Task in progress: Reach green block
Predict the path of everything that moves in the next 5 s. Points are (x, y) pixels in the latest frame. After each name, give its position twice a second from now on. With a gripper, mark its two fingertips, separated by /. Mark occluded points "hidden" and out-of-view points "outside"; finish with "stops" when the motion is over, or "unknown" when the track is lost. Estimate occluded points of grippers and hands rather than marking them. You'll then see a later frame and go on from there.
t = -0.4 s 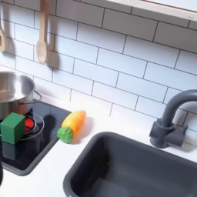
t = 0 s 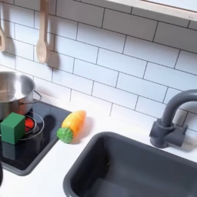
gripper: outside outside outside outside outside outside outside/(8, 126) outside/(15, 115) outside/(18, 111) outside/(20, 112) outside/(25, 116)

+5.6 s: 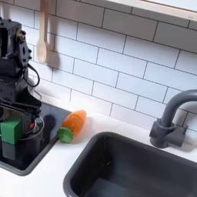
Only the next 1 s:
gripper: (2, 117)/(27, 124) (3, 124)/(28, 131) (5, 128)/(29, 135)

